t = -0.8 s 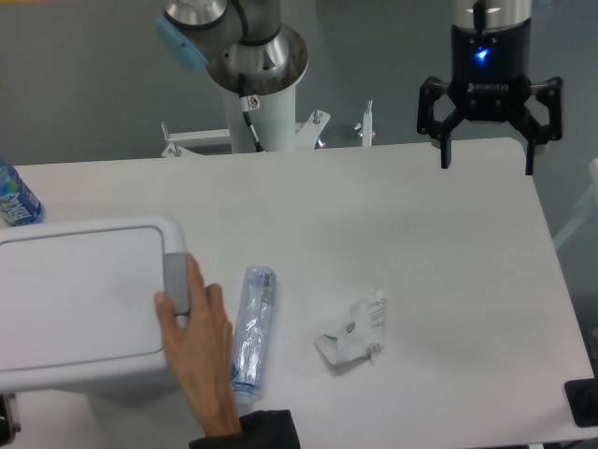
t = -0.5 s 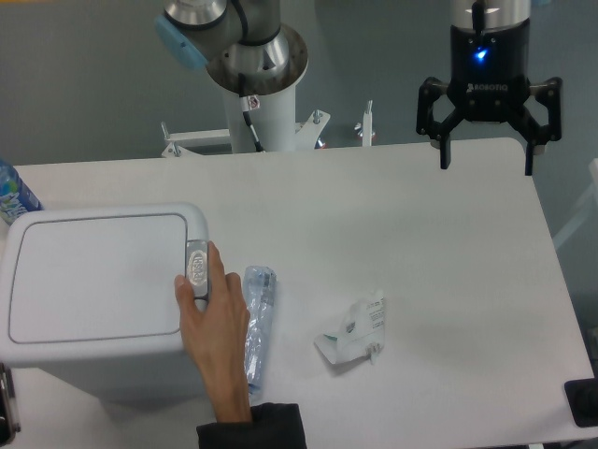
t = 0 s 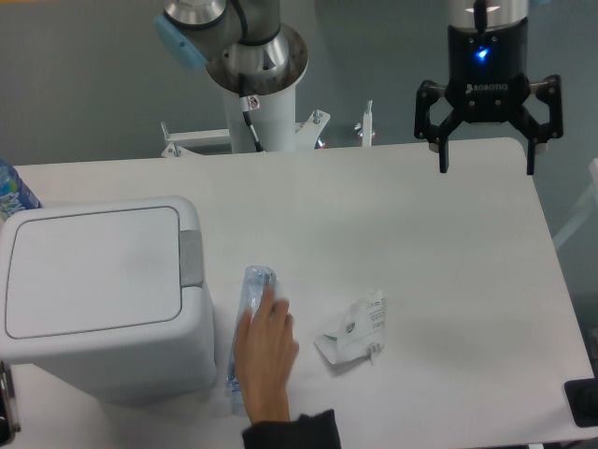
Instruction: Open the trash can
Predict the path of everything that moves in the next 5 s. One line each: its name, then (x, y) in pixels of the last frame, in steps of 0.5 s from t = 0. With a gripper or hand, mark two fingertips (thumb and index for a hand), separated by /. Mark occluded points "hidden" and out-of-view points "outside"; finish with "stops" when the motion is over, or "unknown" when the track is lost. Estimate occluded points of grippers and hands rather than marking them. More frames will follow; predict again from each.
clear plastic bottle: (249, 335) (289, 323) stops
human hand: (247, 310)/(268, 286) (270, 368)/(294, 329) outside outside outside outside outside outside outside outside outside
gripper: (529, 171)/(449, 169) (515, 173)/(433, 172) (481, 185)/(399, 185) (428, 206)/(347, 209) (374, 233)/(295, 234) (347, 243)/(269, 249) (323, 249)/(249, 257) (311, 251)/(243, 259) (299, 256)/(232, 264) (286, 260)/(219, 266) (277, 261)/(209, 267)

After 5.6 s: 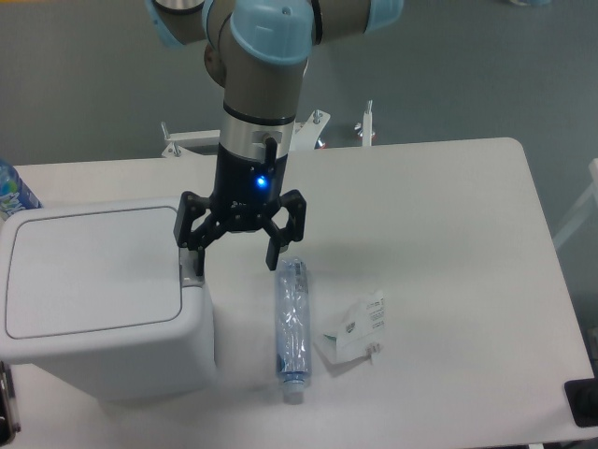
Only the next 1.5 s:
gripper: (268, 265)/(201, 270) (267, 265)/(200, 270) (269, 265)/(200, 269) (358, 249)/(282, 258)

